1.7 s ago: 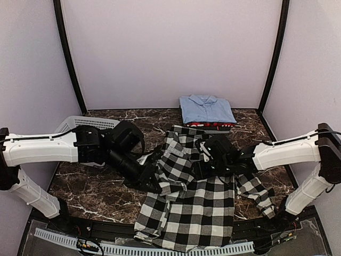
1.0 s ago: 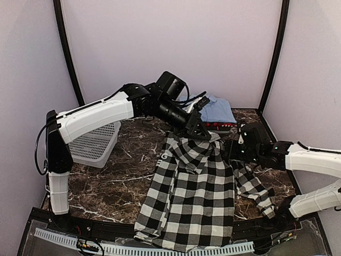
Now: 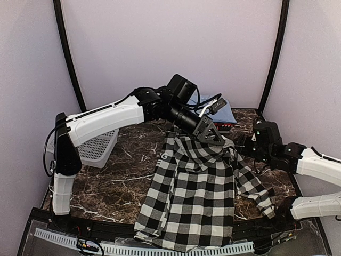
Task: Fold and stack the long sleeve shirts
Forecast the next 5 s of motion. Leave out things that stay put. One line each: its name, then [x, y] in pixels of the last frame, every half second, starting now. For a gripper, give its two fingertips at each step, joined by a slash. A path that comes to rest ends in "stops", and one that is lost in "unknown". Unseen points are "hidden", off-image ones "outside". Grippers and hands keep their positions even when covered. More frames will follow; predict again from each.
robot's left gripper: [225, 144]/[225, 144] [229, 148]/[229, 148] [232, 162]/[232, 162] [235, 164]/[235, 164] [239, 159]/[239, 159] [239, 165]/[239, 165] [230, 163]/[230, 163] [190, 178]/[190, 178] [160, 195]/[160, 195] [150, 204]/[150, 204] [140, 210]/[145, 213]
robot's right gripper: [235, 140]/[247, 144] [239, 139]/[251, 144] [247, 136]/[258, 143] [249, 135]/[260, 142] [254, 132]/[264, 139] [255, 132]/[265, 139] [244, 136]/[255, 142] [226, 140]/[238, 143] [211, 149]/[222, 150] [202, 153]/[214, 152] [190, 158]/[202, 155]

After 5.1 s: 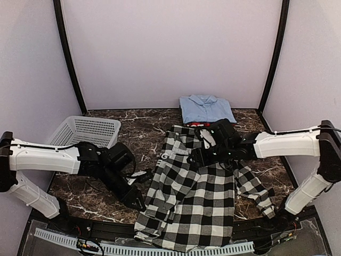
black and white plaid shirt: [197, 194] [197, 194] [197, 194] [197, 194] [197, 194] [197, 194] [197, 194] [197, 193] [197, 193] [189, 191] [178, 188]
robot's left gripper: [140, 208]/[145, 210] [147, 201]/[153, 203] [145, 206]/[151, 208] [148, 210]/[152, 210] [148, 211]/[148, 211] [139, 216]/[143, 216] [145, 162]/[155, 162] [154, 152]/[162, 152] [162, 155]/[162, 155] [142, 164]/[142, 164] [129, 150]/[135, 149]
robot's right gripper: [187, 161]/[198, 158] [172, 162]/[179, 160] [171, 161]/[177, 160] [170, 159]/[177, 158] [172, 155]/[178, 155] [171, 154]/[177, 154] [172, 134]/[179, 134] [188, 130]/[195, 130] [187, 133]/[193, 133] [180, 135]/[187, 135] [172, 138]/[179, 138]

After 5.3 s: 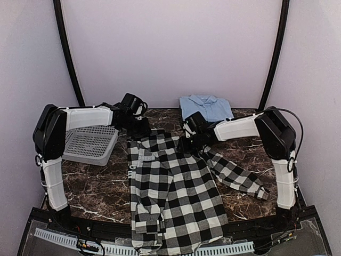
robot's left gripper: [147, 133]/[151, 132] [157, 134]/[160, 133] [156, 130]/[162, 129] [160, 131]/[169, 128] [170, 122]/[180, 119] [167, 125]/[178, 122] stops
robot's right gripper: [177, 149]/[184, 149] [182, 153]/[188, 153] [190, 143]/[199, 143] [228, 148]/[243, 153] [253, 168]/[264, 179] [256, 185]/[263, 198] [256, 182]/[262, 192] [257, 166]/[264, 176] [266, 167]/[276, 178] [268, 170]/[274, 176] [271, 161]/[271, 161]

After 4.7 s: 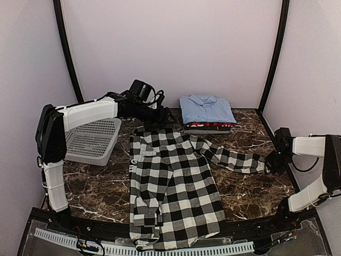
black and white plaid shirt: [177, 185] [177, 183] [174, 184] [172, 187] [170, 187] [170, 187] [170, 187] [169, 185] [166, 183] [164, 185] [164, 185]
robot's left gripper: [167, 126]/[177, 122] [168, 127]/[178, 123] [173, 128]/[182, 122] [174, 138]/[182, 128] [165, 134]/[175, 126] [164, 140]/[169, 136] [165, 134]/[165, 134] [156, 108]/[156, 108] [128, 82]/[128, 82] [118, 83]/[118, 83] [120, 89]/[120, 89]
robot's right gripper: [269, 169]/[271, 171] [270, 147]/[270, 147] [228, 120]/[228, 120] [181, 131]/[181, 131] [169, 137]/[169, 137] [166, 140]/[166, 140] [167, 146]/[178, 141] [203, 162]/[217, 161] [212, 189]/[225, 189] [207, 197]/[217, 196] [203, 204]/[214, 200]

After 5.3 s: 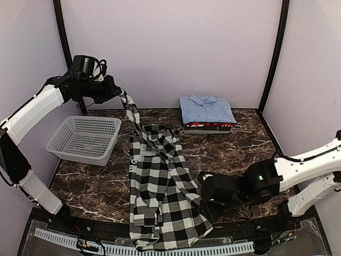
robot's left gripper: [121, 91]/[121, 91] [123, 91]/[123, 91] [126, 82]/[126, 82] [125, 69]/[125, 69] [120, 89]/[120, 89] [119, 103]/[119, 103] stops
robot's right gripper: [199, 211]/[209, 206] [208, 218]/[208, 218] [186, 221]/[186, 221] [175, 223]/[175, 223] [169, 229]/[171, 227] [192, 221]/[200, 216] [197, 224]/[202, 221] [198, 226]/[198, 226] [199, 239]/[199, 239] [191, 237]/[196, 232] [176, 217]/[182, 214]

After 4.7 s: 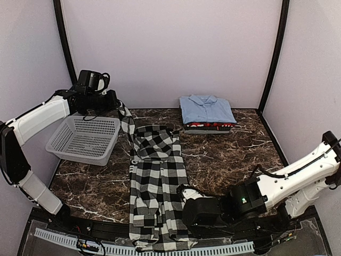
black and white plaid shirt: [159, 185] [159, 185] [160, 186] [161, 191] stops
robot's left gripper: [119, 103]/[119, 103] [121, 105]/[121, 105] [133, 111]/[133, 111] [151, 157]/[151, 157] [166, 184]/[166, 184] [176, 199]/[176, 199] [176, 204]/[179, 206] [171, 182]/[179, 185] [157, 158]/[160, 158] [152, 157]/[154, 157] [149, 143]/[151, 143]
robot's right gripper: [182, 220]/[187, 217] [171, 226]/[178, 221] [166, 215]/[179, 208] [188, 163]/[202, 161] [196, 171]/[210, 168] [197, 173]/[211, 171] [198, 175]/[211, 173] [190, 181]/[203, 179] [171, 176]/[181, 173] [159, 160]/[163, 160] [163, 154]/[167, 155]

